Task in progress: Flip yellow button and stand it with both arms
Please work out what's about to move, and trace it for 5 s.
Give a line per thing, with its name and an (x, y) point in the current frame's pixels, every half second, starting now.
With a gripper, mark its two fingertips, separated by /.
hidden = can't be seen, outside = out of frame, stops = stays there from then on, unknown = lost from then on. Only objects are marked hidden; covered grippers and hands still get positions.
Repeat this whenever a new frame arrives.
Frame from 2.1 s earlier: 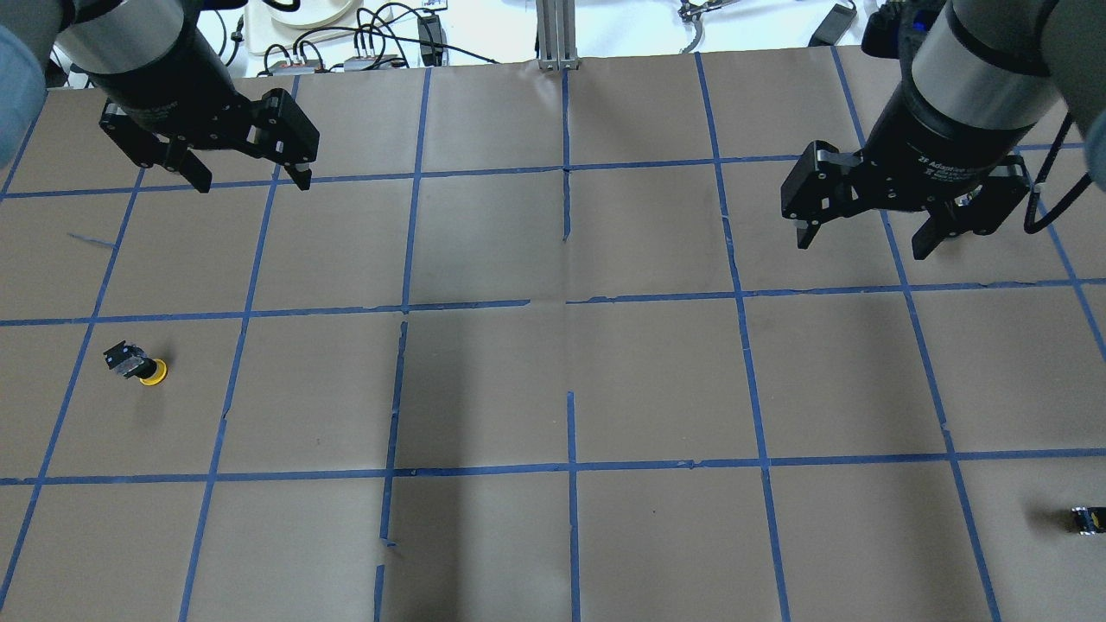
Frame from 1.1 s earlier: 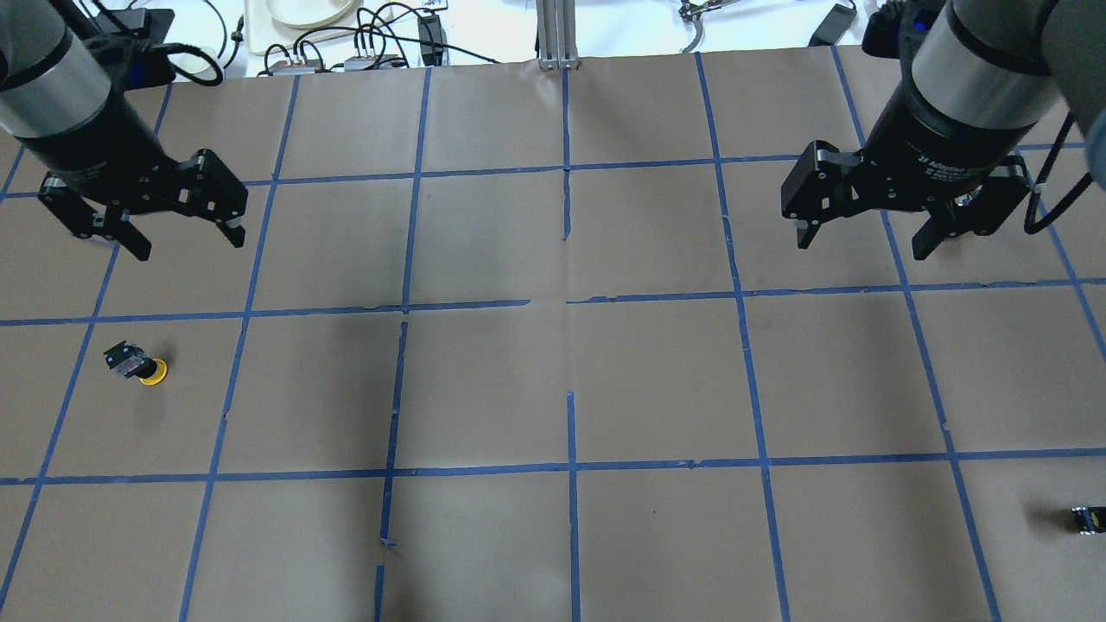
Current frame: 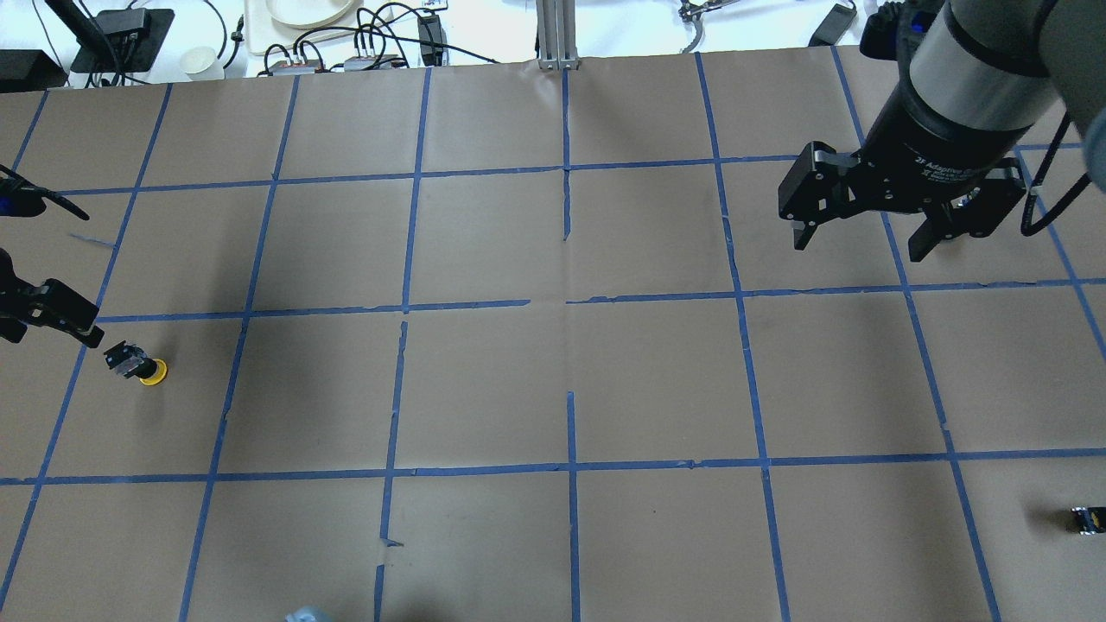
yellow push button: (136, 365) (136, 365) (136, 365) (136, 365) (136, 365) (136, 365) (136, 365) (148, 351) (165, 330) (221, 284) (292, 228)
robot's left gripper: (24, 336)/(95, 340) (40, 338)/(92, 361) (77, 328)/(103, 371) (106, 324)/(118, 375) (106, 336)/(115, 388) (110, 340)/(118, 388) (112, 344)/(119, 386) (116, 351)/(120, 370) (133, 327)/(136, 346) (172, 282)/(171, 300) (276, 205)/(276, 223)
robot's right gripper: (800, 240)/(906, 251) (799, 240)/(905, 251) (800, 239)/(905, 250) (801, 238)/(906, 248) (799, 237)/(904, 247) (798, 236)/(903, 246) (802, 234)/(907, 243) (808, 226)/(913, 237) (809, 218)/(915, 229) (802, 223)/(907, 238) (738, 216)/(828, 263)

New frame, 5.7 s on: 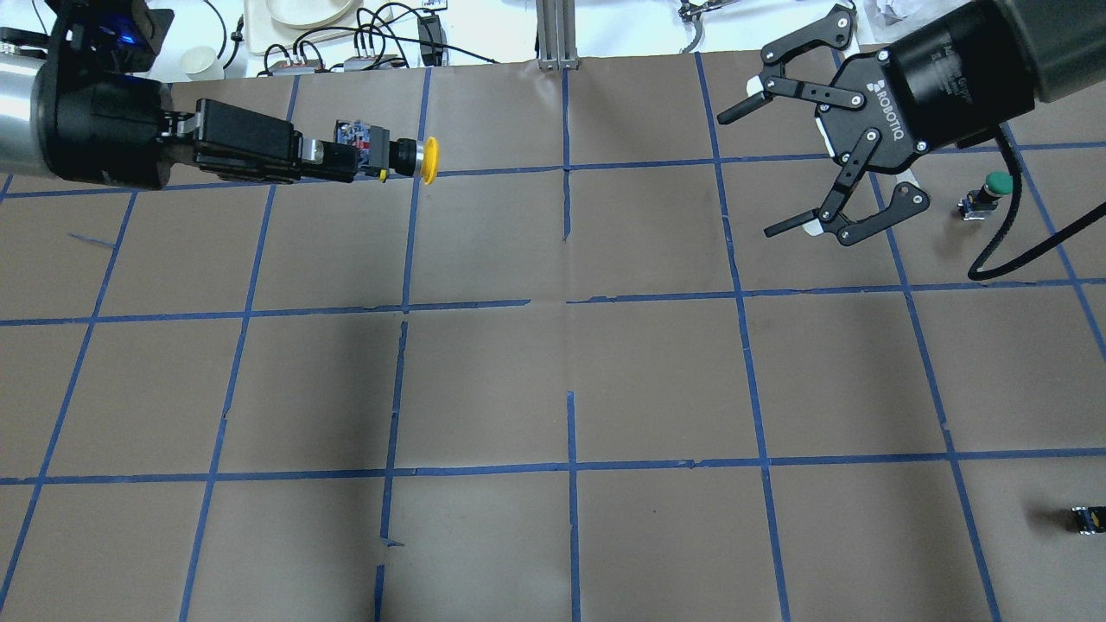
yellow push button: (385, 154) (463, 135) (527, 112) (557, 87) (558, 84) (558, 82) (557, 80) (556, 78) (556, 77) (555, 75) (566, 77)
robot's left gripper: (357, 169)/(361, 161) (454, 163)/(458, 142) (496, 133)/(498, 101) (527, 118)/(528, 84) (528, 116)/(528, 82) (528, 112)/(528, 77) (528, 109)/(528, 74) (528, 109)/(528, 75) (528, 110)/(528, 75) (524, 121)/(524, 65) (507, 140)/(503, 42)
robot's right gripper: (719, 130)/(763, 231) (691, 64)/(710, 178) (649, 66)/(664, 177) (609, 51)/(623, 168) (603, 38)/(614, 155) (600, 47)/(610, 161) (594, 35)/(600, 144) (590, 36)/(595, 138) (581, 57)/(584, 119) (579, 55)/(580, 109) (588, 56)/(590, 108)

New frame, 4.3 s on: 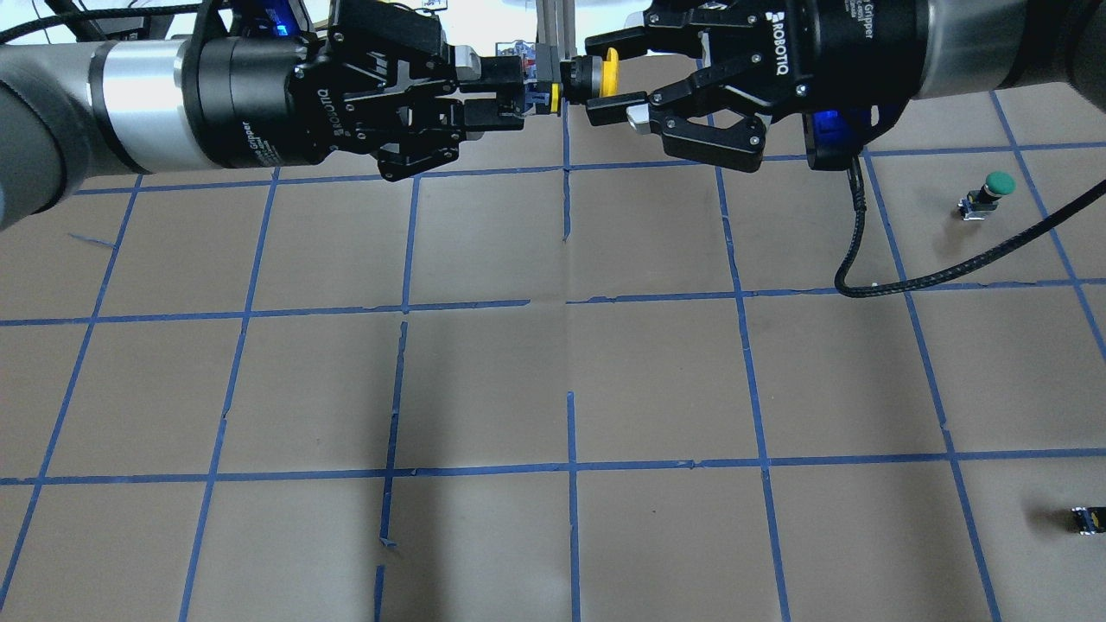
yellow push button: (555, 76) (555, 73) (599, 103) (681, 177) (775, 234) (878, 261) (981, 288) (1022, 307) (1030, 321) (1041, 337) (1046, 344)
robot's left gripper: (528, 111)/(528, 75) (511, 138)/(508, 44) (503, 136)/(501, 37) (496, 114)/(499, 11) (481, 99)/(500, 7) (463, 156)/(517, 109) (339, 205)/(414, 187) (257, 216)/(341, 218) (234, 221)/(318, 218) (214, 222)/(300, 222) (210, 219)/(297, 219)
robot's right gripper: (579, 57)/(581, 111) (579, 55)/(581, 108) (622, 81)/(628, 133) (684, 136)/(700, 182) (782, 226)/(817, 251) (913, 259)/(954, 261) (998, 272)/(1033, 263) (1016, 292)/(1049, 282) (1027, 310)/(1057, 302) (1041, 322)/(1071, 315) (1045, 330)/(1075, 324)

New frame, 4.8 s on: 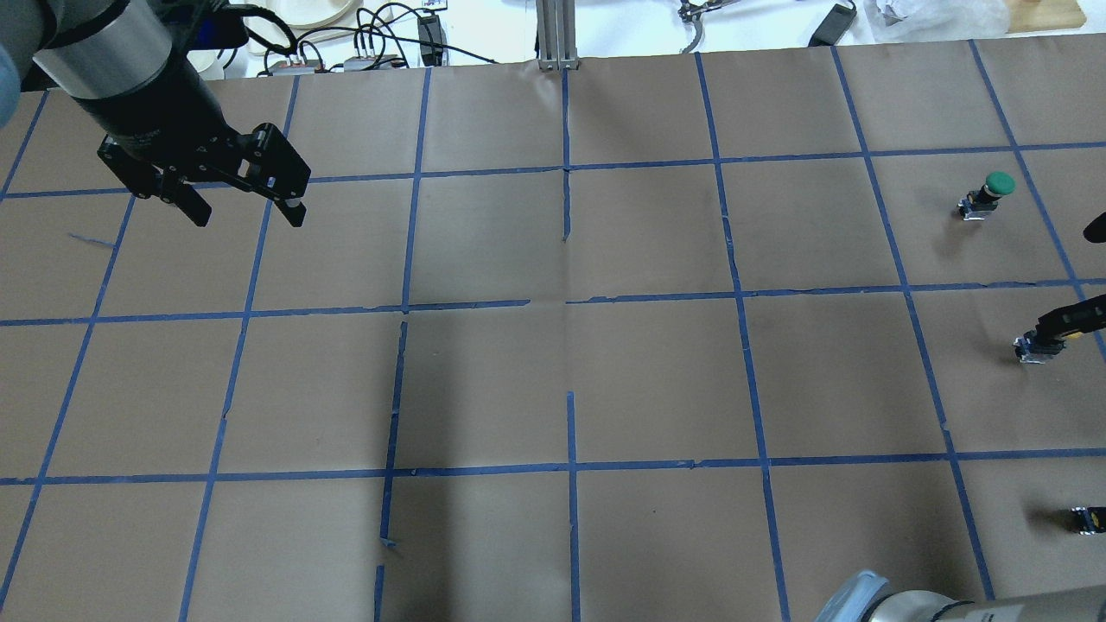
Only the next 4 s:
robot's left gripper: (211, 220)/(298, 219) (209, 218)/(296, 218) (203, 208)/(291, 207) (198, 206)/(287, 205) (207, 216)/(295, 215) (224, 215)/(312, 217) (231, 215)/(320, 215) stops
robot's right gripper: (1046, 328)/(1076, 322) (1043, 332)/(1073, 326) (1036, 332)/(1098, 319) (1062, 317)/outside (1074, 274)/outside (965, 222)/(1069, 243) (858, 256)/(968, 275) (815, 253)/(922, 270) (803, 257)/(910, 272)

